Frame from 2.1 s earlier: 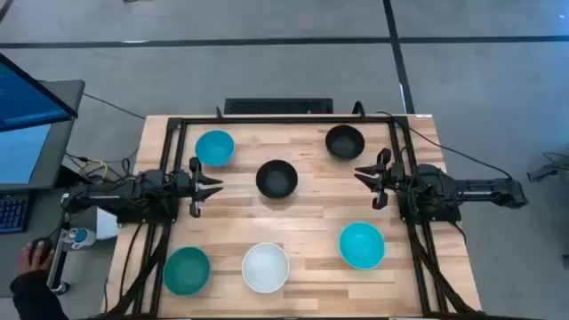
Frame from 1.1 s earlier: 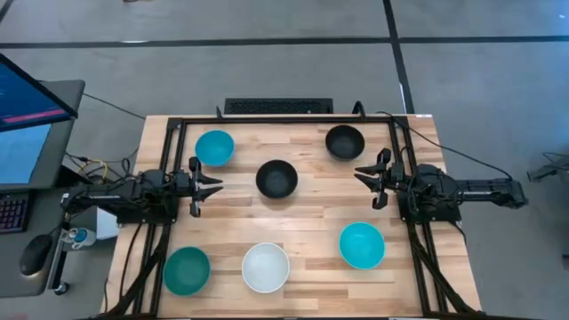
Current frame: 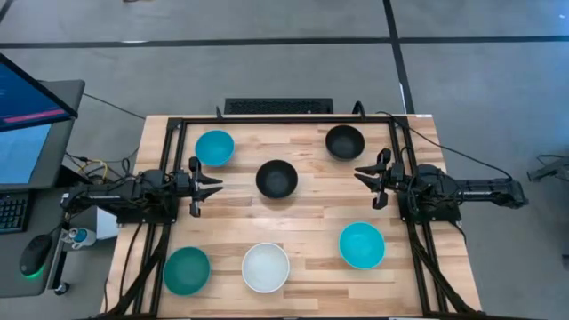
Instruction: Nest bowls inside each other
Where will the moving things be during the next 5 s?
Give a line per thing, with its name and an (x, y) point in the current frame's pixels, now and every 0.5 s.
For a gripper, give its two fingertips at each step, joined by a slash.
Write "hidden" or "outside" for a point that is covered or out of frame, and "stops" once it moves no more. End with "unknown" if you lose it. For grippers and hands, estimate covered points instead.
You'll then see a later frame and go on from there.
robot's left gripper: (223, 183)/(223, 188) (223, 183)/(223, 188) (223, 183)/(223, 188) (223, 183)/(223, 188) (223, 183)/(223, 188) (223, 183)/(223, 188) (223, 183)/(223, 188) (223, 183)/(223, 188) (220, 177)/(220, 182) (212, 166)/(212, 171) (220, 149)/(221, 154)
robot's right gripper: (354, 174)/(355, 169) (354, 175)/(355, 169) (354, 175)/(355, 169) (354, 175)/(355, 169) (354, 175)/(355, 169) (354, 175)/(355, 169) (354, 174)/(355, 168) (354, 174)/(355, 169) (355, 173)/(355, 168) (369, 166)/(368, 160) (355, 162)/(355, 156)

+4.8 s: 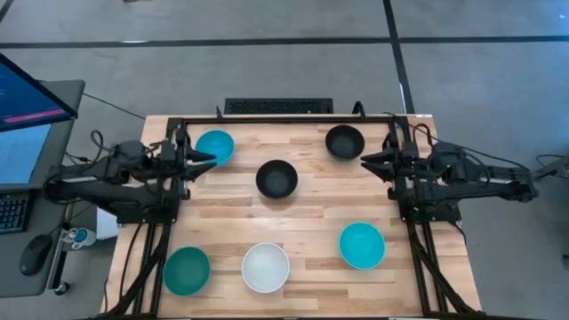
black bowl: (345, 142) (345, 142) (345, 142) (345, 142) (345, 142) (345, 142) (345, 142) (345, 142) (342, 143) (326, 146) (311, 149)
robot's left gripper: (218, 156)/(218, 161) (226, 141)/(227, 146) (229, 134)/(230, 140) (228, 132)/(229, 138) (227, 130)/(229, 136) (227, 130)/(229, 136) (227, 130)/(229, 136) (227, 130)/(229, 136) (227, 130)/(229, 136) (227, 131)/(229, 136) (225, 126)/(227, 131)
robot's right gripper: (360, 164)/(360, 158) (352, 160)/(352, 154) (353, 149)/(356, 145) (345, 158)/(347, 153) (343, 156)/(345, 152) (342, 158)/(343, 154) (340, 160)/(341, 155) (338, 159)/(340, 155) (329, 159)/(330, 155) (331, 158)/(331, 157) (311, 162)/(311, 162)

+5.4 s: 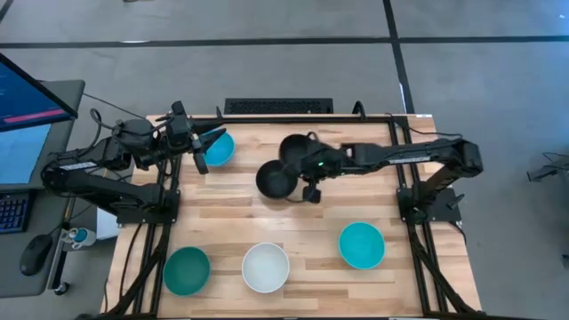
black bowl: (299, 152) (291, 162) (284, 172) (283, 170) (282, 173) (281, 178) (284, 175) stops
robot's left gripper: (224, 124)/(226, 129) (218, 122)/(221, 127) (217, 139)/(218, 145) (214, 169)/(213, 175) (214, 169)/(213, 175) (214, 169)/(213, 175) (214, 168)/(213, 174) (214, 167)/(214, 173) (215, 167)/(214, 173) (218, 170)/(217, 176) (224, 168)/(223, 174)
robot's right gripper: (294, 176)/(294, 176) (275, 192)/(275, 192) (281, 194)/(281, 194) (281, 194)/(281, 194) (279, 193)/(279, 190) (279, 194)/(279, 190) (282, 194)/(282, 191) (288, 192)/(288, 189) (307, 201)/(307, 197) (335, 212)/(336, 208) (362, 221)/(361, 218)

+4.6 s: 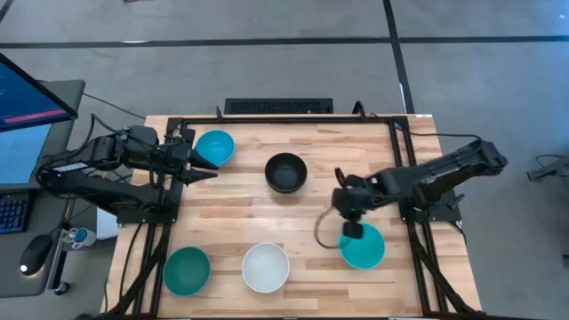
turquoise bowl: (362, 245) (362, 245) (362, 245) (362, 247) (357, 243) (335, 216) (313, 189) (292, 168) (285, 171) stops
robot's left gripper: (219, 169)/(218, 175) (225, 168)/(224, 173) (226, 168)/(225, 174) (226, 168)/(225, 173) (226, 168)/(225, 173) (226, 166)/(225, 172) (226, 162)/(226, 167) (226, 154)/(226, 160) (224, 152)/(224, 158) stops
robot's right gripper: (340, 216)/(341, 212) (361, 223)/(361, 219) (361, 224)/(361, 220) (359, 227)/(358, 224) (355, 230)/(354, 227) (340, 218)/(340, 218) (316, 164)/(316, 163) (302, 153)/(302, 153) (292, 154)/(292, 154) (292, 156)/(292, 156) (293, 159)/(294, 159)

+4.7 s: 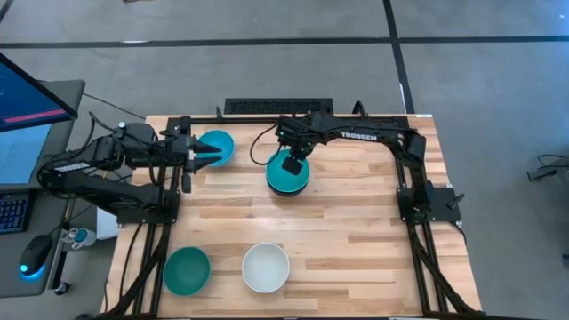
black bowl: (287, 176) (286, 182) (285, 188) (286, 190) (286, 191) (286, 194) (287, 198) stops
black bowl: (287, 178) (286, 184) (285, 190) (286, 191) (286, 193) (286, 196) (287, 200) stops
turquoise bowl: (287, 171) (286, 178) (285, 185) (286, 186) (287, 187) (286, 191) (287, 195) stops
robot's right gripper: (295, 155)/(295, 155) (292, 162)/(293, 160) (290, 169)/(291, 166) (290, 170)/(291, 167) (290, 169)/(290, 169) (289, 173)/(289, 173) (289, 179)/(289, 177) (289, 181)/(289, 177) (287, 173)/(287, 169) (277, 163)/(277, 157) (261, 158)/(261, 152)

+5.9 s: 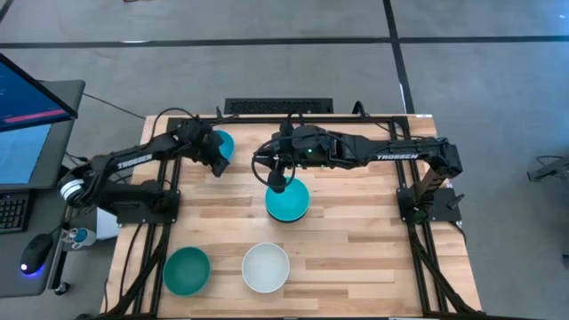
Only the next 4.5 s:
blue bowl: (214, 148) (214, 147) (213, 146) (212, 146) (212, 146) (213, 146) (218, 147) (223, 150) (232, 156) (236, 155)
robot's left gripper: (228, 161)/(230, 163) (235, 161)/(236, 163) (225, 153)/(227, 156) (220, 151)/(223, 155) (223, 155)/(225, 159) (227, 159)/(228, 161) (229, 162)/(229, 162) (229, 164)/(229, 164) (236, 174)/(236, 174) (243, 168)/(243, 168)
robot's right gripper: (253, 159)/(255, 154) (253, 158)/(255, 153) (254, 156)/(255, 151) (254, 158)/(255, 153) (254, 158)/(255, 153) (253, 158)/(255, 153) (262, 164)/(263, 159) (274, 162)/(274, 158) (283, 173)/(283, 169) (310, 168)/(309, 164)

